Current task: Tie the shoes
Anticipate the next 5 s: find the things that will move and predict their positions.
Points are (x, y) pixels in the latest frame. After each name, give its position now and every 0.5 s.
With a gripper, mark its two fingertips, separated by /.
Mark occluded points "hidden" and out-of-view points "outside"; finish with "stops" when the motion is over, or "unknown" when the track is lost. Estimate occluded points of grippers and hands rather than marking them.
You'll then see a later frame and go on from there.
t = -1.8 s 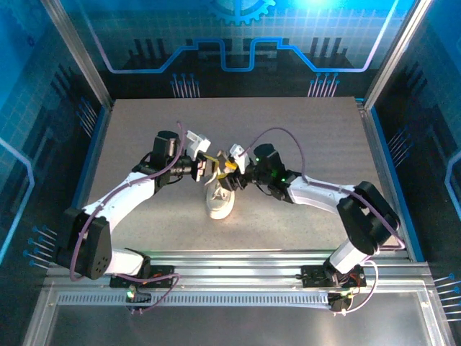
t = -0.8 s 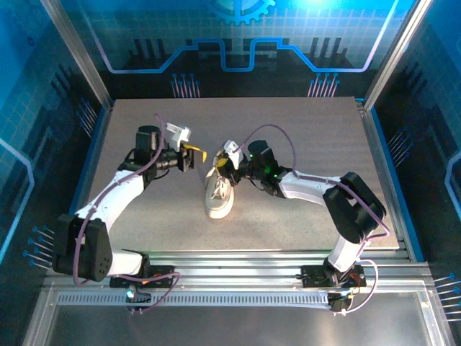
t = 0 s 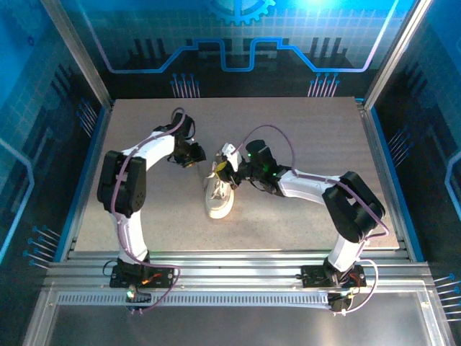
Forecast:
white shoelace: (215, 182) (215, 182) (213, 178) (212, 174) (217, 181) (225, 184) (225, 185) (224, 187) (223, 187) stops
robot's left gripper: (194, 163)/(202, 160) (195, 172)/(203, 170) (196, 170)/(196, 170) (189, 146)/(189, 146) (207, 176)/(207, 176) (244, 195)/(244, 195) (235, 186)/(245, 193) (200, 158)/(211, 161) (208, 165)/(217, 166) (214, 165)/(214, 165) (212, 164)/(212, 164)
robot's right gripper: (215, 171)/(215, 171) (214, 171)/(214, 171) (214, 168)/(214, 168) (215, 166)/(215, 166) (219, 163)/(219, 163) (217, 164)/(217, 164) (215, 170)/(216, 170) (216, 174)/(216, 174) (215, 171)/(215, 171) (217, 179)/(222, 169) (230, 196)/(238, 187)

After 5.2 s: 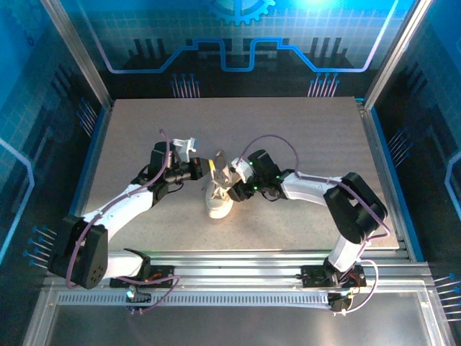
white shoelace: (220, 184) (220, 183) (219, 183) (220, 184) (221, 186) (222, 189) (224, 190) stops
robot's left gripper: (212, 164)/(212, 164) (210, 163)/(210, 163) (206, 162)/(206, 162) (200, 163)/(200, 163) (196, 165)/(202, 164) (191, 158)/(197, 163) (211, 172)/(216, 178) (215, 178)/(217, 186) (217, 183)/(217, 190) (218, 181)/(219, 191) (221, 185)/(221, 192)
robot's right gripper: (229, 192)/(238, 183) (229, 192)/(232, 188) (237, 195)/(237, 195) (242, 204)/(242, 204) (235, 198)/(235, 198) (235, 200)/(235, 200) stops

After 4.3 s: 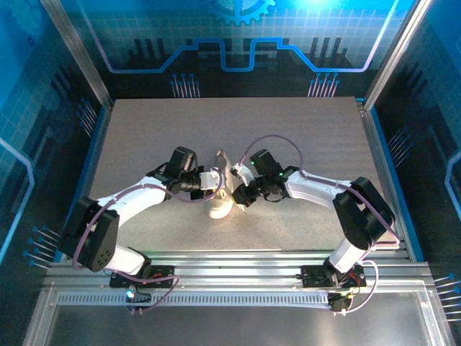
robot's left gripper: (218, 182)/(218, 189) (220, 183)/(221, 192) (219, 185)/(220, 196) (221, 181)/(222, 192) (221, 180)/(221, 192) (223, 186)/(223, 193) (221, 187)/(221, 187) (220, 187)/(220, 187) (218, 184)/(218, 184) (217, 179)/(217, 179) (215, 173)/(216, 178)
robot's right gripper: (233, 198)/(233, 198) (232, 200)/(232, 200) (231, 201)/(231, 201) (230, 202)/(230, 202) (231, 203)/(231, 203) (230, 202)/(230, 202) (231, 193)/(237, 189) (222, 181)/(229, 178) (222, 178)/(224, 177) (223, 175)/(223, 175) (223, 179)/(223, 179)

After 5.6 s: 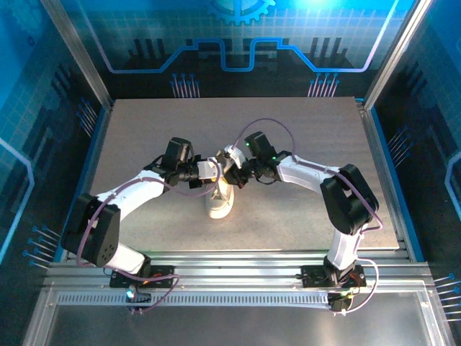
robot's left gripper: (215, 168)/(216, 176) (216, 177)/(216, 177) (218, 177)/(218, 177) (219, 179)/(219, 179) (220, 178)/(220, 178) (220, 175)/(220, 179) (214, 164)/(215, 175) (220, 166)/(220, 177) (223, 172)/(223, 172) stops
robot's right gripper: (223, 178)/(223, 178) (226, 177)/(226, 177) (226, 177)/(226, 177) (224, 178)/(224, 177) (223, 182)/(226, 178) (224, 180)/(224, 180) (225, 179)/(225, 178) (226, 178)/(226, 178) (224, 180)/(228, 176) (232, 171)/(236, 167) (227, 173)/(231, 171)

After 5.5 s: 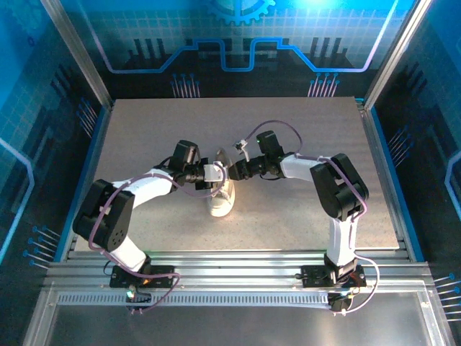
robot's right gripper: (225, 175)/(228, 173) (224, 178)/(224, 178) (232, 176)/(232, 176) (231, 176)/(234, 174) (229, 178)/(233, 174) (227, 183)/(231, 177) (226, 184)/(230, 177) (226, 184)/(231, 177) (226, 185)/(231, 176) (229, 188)/(233, 178) (223, 184)/(228, 174)

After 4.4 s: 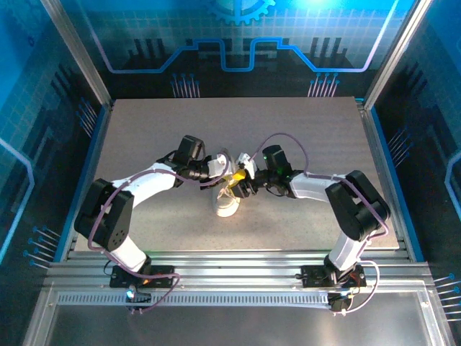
robot's right gripper: (229, 188)/(233, 178) (224, 185)/(229, 174) (224, 183)/(227, 177) (226, 183)/(228, 177) (229, 179)/(230, 178) (232, 175)/(233, 174) (231, 175)/(231, 175) (230, 176)/(230, 176) (236, 176)/(240, 170) (231, 176)/(232, 172) (231, 178)/(231, 178)

